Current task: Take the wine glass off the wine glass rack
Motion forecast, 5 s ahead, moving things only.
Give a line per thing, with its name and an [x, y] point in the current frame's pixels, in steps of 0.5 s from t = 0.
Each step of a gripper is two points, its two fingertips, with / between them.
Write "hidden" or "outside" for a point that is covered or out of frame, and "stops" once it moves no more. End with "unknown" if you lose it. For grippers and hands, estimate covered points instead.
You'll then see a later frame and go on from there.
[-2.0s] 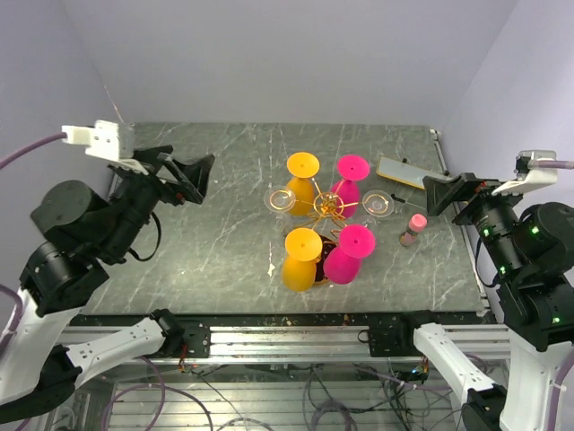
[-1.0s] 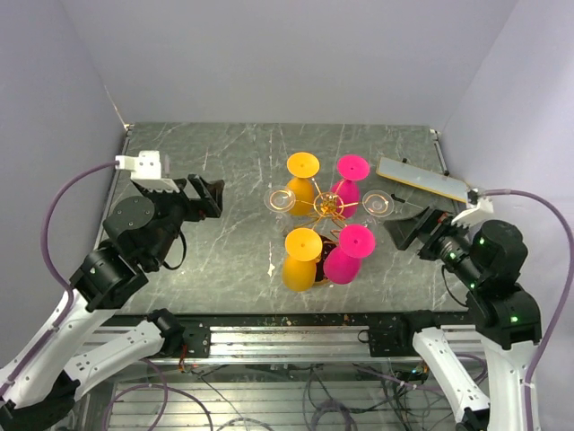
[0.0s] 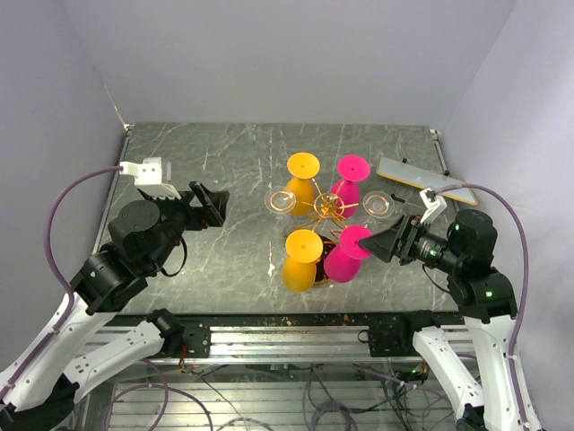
pink wine glass: [347, 256] [356, 252] [361, 249] [368, 251] [359, 254] [353, 253] [348, 250] [343, 248] [342, 250] [347, 265] [358, 266]
robot's left gripper: [193, 191]/[226, 190] [191, 192]/[224, 191] [190, 191]/[223, 190] [191, 191]/[224, 190] [192, 191]/[225, 190] [191, 192]/[223, 191] [188, 193]/[220, 191] [188, 193]/[220, 192] [188, 193]/[220, 192] [193, 193]/[225, 193] [232, 184]/[256, 193]
robot's right gripper: [360, 240]/[372, 240] [367, 237]/[372, 236] [371, 233]/[374, 234] [375, 230]/[376, 231] [371, 227]/[371, 228] [367, 225]/[367, 226] [363, 218]/[363, 219] [357, 216]/[357, 217] [356, 219]/[356, 221] [360, 244]/[360, 244] [375, 267]/[375, 267]

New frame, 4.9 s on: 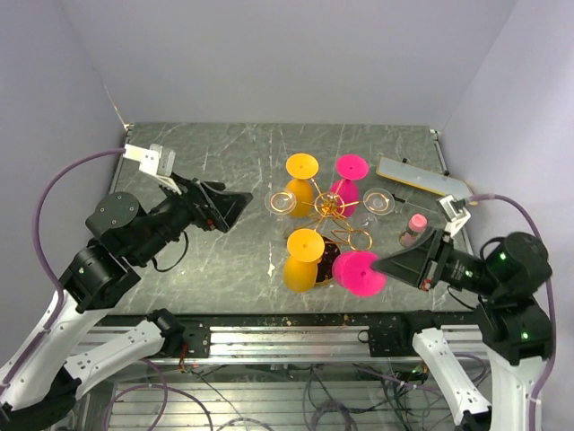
pink wine glass: [357, 272] [366, 228] [369, 188] [357, 181] [348, 188] hidden hidden [195, 180] [201, 186] stops
robot's left gripper: [224, 184]/[250, 192] [272, 190]/[282, 204] [292, 191]/[284, 204] [311, 186]/[296, 193] [319, 195]/[318, 195] [271, 171]/[271, 171] [213, 180]/[213, 180] [211, 175]/[211, 175] [214, 182]/[214, 182] [205, 179]/[215, 180] [194, 166]/[214, 166]
robot's right gripper: [372, 261]/[372, 261] [406, 255]/[406, 255] [432, 184]/[431, 183] [418, 172]/[417, 172] [410, 167]/[398, 167] [459, 167]/[462, 178] [454, 190]/[473, 206] [440, 192]/[461, 207] [423, 193]/[443, 207] [410, 189]/[421, 205] [386, 191]/[394, 205]

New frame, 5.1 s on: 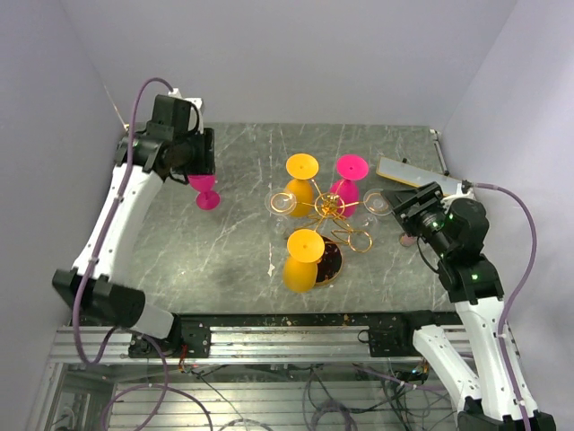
clear wine glass: [370, 215] [375, 216] [381, 217] [383, 219] [368, 221] [363, 225] [371, 209] [388, 181] [399, 154] [359, 138] [350, 142]
robot's left gripper: [195, 169]/[216, 169] [203, 171]/[223, 171] [203, 171]/[223, 171] [202, 171]/[222, 170] [201, 170]/[222, 170] [199, 169]/[221, 169] [199, 166]/[221, 166] [219, 152]/[239, 152] [259, 144]/[259, 145] [294, 153]/[287, 153] [312, 156]/[305, 153]
robot's right gripper: [384, 192]/[391, 204] [386, 196]/[390, 201] [393, 196]/[394, 197] [391, 196]/[392, 197] [380, 192]/[380, 194] [375, 194]/[375, 195] [383, 201]/[384, 202] [447, 200]/[447, 201] [446, 142]/[444, 142] [412, 119]/[410, 119] [405, 125]/[404, 125]

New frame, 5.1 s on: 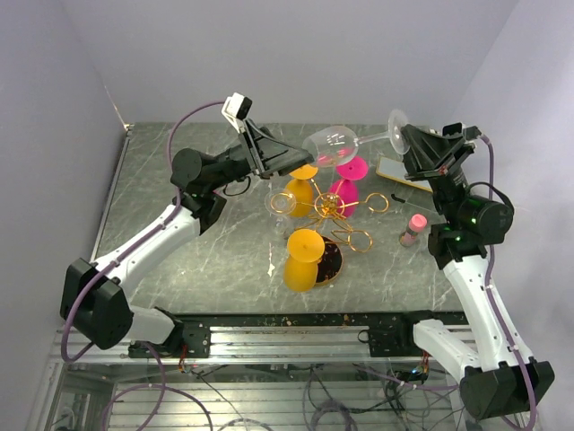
clear wine glass: [350, 143] [322, 146] [285, 148] [227, 182] [189, 213] [197, 214] [192, 210] stops
pink wine glass: [347, 187] [347, 187] [347, 187] [347, 187] [347, 187] [347, 187] [347, 187] [349, 189] [351, 191] [353, 194] [364, 192]
robot's left gripper: [314, 157]/[308, 154] [308, 155]/[308, 155] [265, 155]/[265, 155] [211, 201]/[211, 201] [200, 203]/[200, 203] [207, 204]/[207, 204] [198, 200]/[209, 199] [182, 178]/[210, 175] [181, 168]/[212, 164] stops
robot's right gripper: [405, 125]/[403, 125] [403, 125]/[394, 130] [442, 124]/[442, 138] [401, 129]/[419, 143] [372, 134]/[391, 144] [361, 139]/[378, 149] [350, 153]/[362, 162] [354, 165]/[360, 168] [363, 162]/[364, 163] [354, 169]/[355, 170] [367, 170]/[368, 171]

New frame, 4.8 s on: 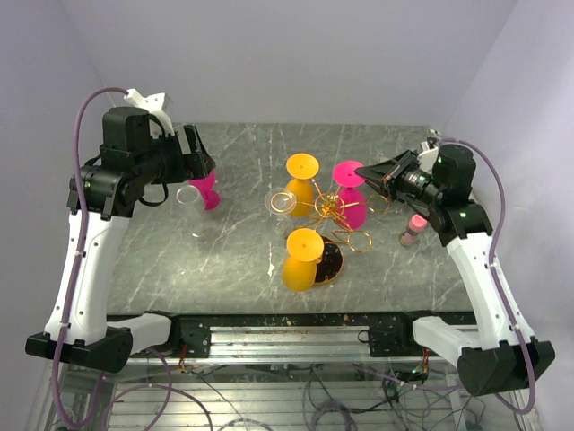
pink wine glass: [351, 198] [390, 182] [385, 132] [348, 129] [334, 137] [323, 136] [286, 120] [248, 161] [234, 181] [239, 183] [241, 181]
robot's left gripper: [182, 167]/[213, 163] [193, 157]/[222, 157] [242, 146]/[250, 149] [262, 143]/[255, 143] [303, 154]/[295, 151] [300, 144]/[300, 144] [274, 117]/[274, 117] [250, 164]/[250, 164] [249, 176]/[249, 176] [246, 179]/[253, 181] [240, 170]/[257, 174]
robot's right gripper: [357, 171]/[357, 171] [394, 159]/[394, 160] [414, 119]/[414, 120] [390, 114]/[389, 115] [382, 124]/[380, 124] [378, 120]/[369, 125] [411, 131]/[412, 146] [412, 143]/[429, 156] [365, 169]/[382, 164] [337, 232]/[345, 197] [321, 273]/[312, 248]

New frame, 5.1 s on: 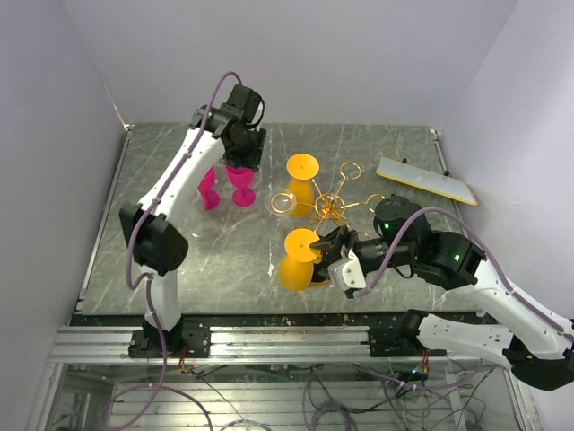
yellow wine glass: [299, 261] [297, 260] [299, 267] [305, 270] [303, 262] [295, 250] [279, 244] [267, 189] [250, 184] [218, 212] [196, 233]
robot's left gripper: [238, 167]/[256, 171] [232, 166]/[252, 169] [228, 169]/[249, 172] [226, 170]/[247, 173] [225, 170]/[247, 173] [216, 169]/[243, 172] [203, 177]/[231, 182] [206, 176]/[228, 190] [223, 179]/[227, 180] [190, 213]/[190, 213] [183, 243]/[183, 243]
robot's right gripper: [318, 271]/[310, 248] [310, 263]/[305, 248] [306, 255]/[305, 251] [308, 245]/[308, 244] [312, 232]/[312, 231] [307, 222]/[307, 221] [299, 211]/[299, 210] [315, 161]/[316, 160] [298, 156]/[298, 155] [269, 187]/[288, 151] [270, 225]/[272, 184]

